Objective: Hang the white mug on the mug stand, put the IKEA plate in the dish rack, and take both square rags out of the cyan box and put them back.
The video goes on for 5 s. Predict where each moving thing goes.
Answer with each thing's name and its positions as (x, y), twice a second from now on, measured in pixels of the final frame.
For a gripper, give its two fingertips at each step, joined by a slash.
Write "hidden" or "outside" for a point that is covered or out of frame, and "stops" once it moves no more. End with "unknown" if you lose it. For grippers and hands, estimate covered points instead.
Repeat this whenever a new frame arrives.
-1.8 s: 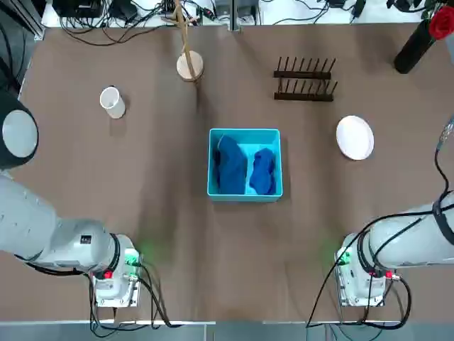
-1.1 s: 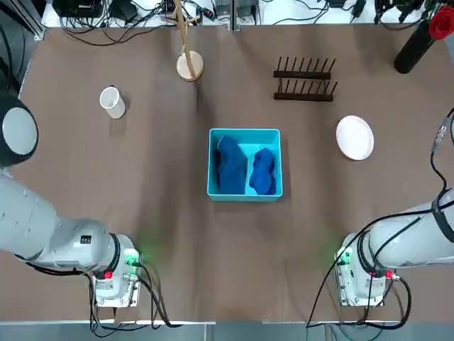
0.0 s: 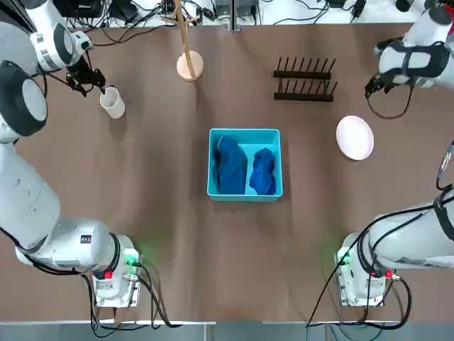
white mug: (112, 102) (112, 95) (112, 87) (114, 78) (128, 61) (142, 44) (153, 32) (158, 31) (163, 33) (168, 37) (171, 39)
white plate: (355, 138) (354, 135) (353, 132) (355, 125) (368, 103) (381, 80) (382, 59) (366, 59) (355, 55) (348, 56) (343, 58)
left gripper: (104, 92)/(85, 96) (104, 86)/(91, 90) (104, 80)/(97, 84) (107, 71)/(104, 76) (121, 55)/(118, 60) (135, 38)/(133, 43) (146, 27)/(144, 32) (152, 26)/(149, 31) (156, 27)/(154, 33) (162, 27)/(159, 33) (159, 24)/(155, 30)
right gripper: (367, 97)/(385, 92) (365, 106)/(378, 104) (363, 114)/(370, 115) (365, 116)/(368, 119) (382, 90)/(386, 93) (400, 64)/(404, 68) (402, 38)/(406, 41) (377, 38)/(382, 41) (362, 35)/(366, 37) (352, 36)/(356, 38) (346, 38)/(350, 40)

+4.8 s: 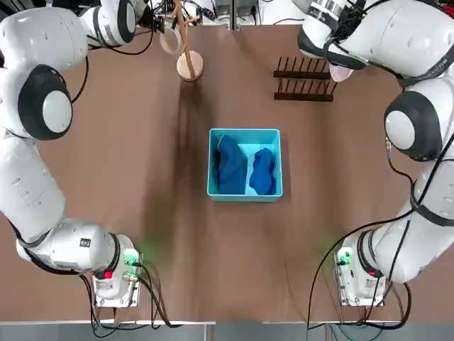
white plate: (343, 58) (343, 58) (341, 59) (337, 63) (335, 66) (334, 69) stops
left gripper: (165, 27)/(162, 33) (151, 21)/(143, 27) (140, 19)/(127, 25) (153, 42)/(133, 40) (188, 86)/(169, 81) (209, 117)/(191, 116) (229, 148)/(213, 151) (236, 157)/(219, 160) (240, 162)/(221, 163) (239, 163)/(228, 164) (237, 160)/(232, 160)
right gripper: (346, 38)/(350, 40) (345, 38)/(350, 40) (343, 39)/(348, 41) (338, 43)/(342, 45) (334, 47)/(339, 49) (333, 48)/(340, 50) (331, 50)/(340, 52) (325, 41)/(339, 44) (318, 26)/(330, 30) outside outside

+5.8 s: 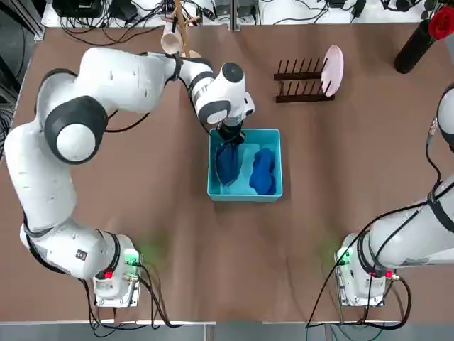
dark blue rag: (227, 163) (207, 133) (186, 111) (164, 117) (143, 122) (133, 129) (107, 133) (78, 139) (109, 129) (151, 126) (128, 130)
bright blue rag: (262, 172) (262, 172) (262, 172) (262, 172) (262, 172) (262, 172) (262, 172) (262, 172) (262, 172) (262, 173) (272, 138)
left gripper: (235, 145)/(230, 146) (214, 113)/(209, 113) (193, 88)/(188, 89) (171, 95)/(166, 96) (148, 102)/(143, 104) (139, 110)/(134, 111) (113, 116)/(108, 119) (84, 124)/(79, 126) (116, 114)/(111, 117) (158, 107)/(153, 109) (134, 111)/(129, 113)
right gripper: outside outside (379, 25)/(404, 23) (343, 44)/(366, 37) (306, 63)/(328, 52) (279, 99)/(296, 91) (261, 133)/(274, 128) (251, 161)/(267, 158) (253, 168)/(267, 166) (258, 170)/(262, 169) (272, 122)/(277, 122)

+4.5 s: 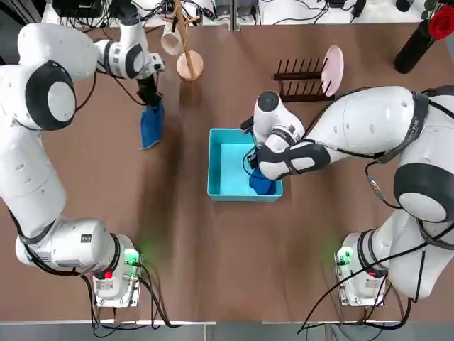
dark blue rag: (151, 126) (128, 130) (94, 138) (78, 134) (91, 106) (132, 101) (165, 122) (195, 147) (220, 168) (223, 168) (224, 168)
bright blue rag: (262, 173) (272, 138) (296, 109) (314, 110) (324, 123) (353, 127) (351, 127) (341, 128) (337, 125) (359, 113) (375, 83)
left gripper: (158, 107)/(153, 109) (134, 111)/(129, 113) (101, 120)/(96, 122) (85, 117)/(80, 119) (99, 87)/(94, 89) (140, 78)/(135, 81) (174, 99)/(169, 101) (205, 126)/(200, 127) (230, 144)/(223, 144) (231, 129)/(215, 125) (221, 92)/(199, 91)
right gripper: (258, 170)/(262, 169) (272, 122)/(277, 122) (299, 86)/(304, 87) (317, 86)/(322, 88) (327, 101)/(332, 103) (361, 107)/(365, 109) (356, 109)/(360, 111) (340, 111)/(344, 113) (333, 109)/(337, 111) (360, 95)/(364, 97) (383, 65)/(388, 67)

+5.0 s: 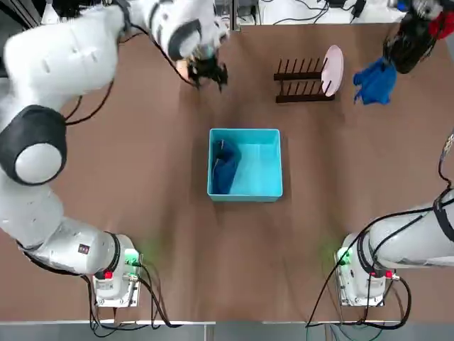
bright blue rag: (375, 83) (364, 60) (324, 75) (288, 110) (271, 145) (267, 157) (264, 162) (262, 167) (260, 172) stops
left gripper: (221, 92)/(199, 91) (173, 37)/(150, 37) outside outside outside outside outside outside outside outside outside
right gripper: (383, 65)/(388, 67) (369, 34)/(374, 36) (327, 46)/(332, 48) (286, 83)/(291, 84) (267, 125)/(272, 126) (263, 140)/(268, 140) (263, 138)/(270, 139) (270, 110)/(284, 111) (277, 82)/(299, 82) (332, 37)/(359, 40) outside

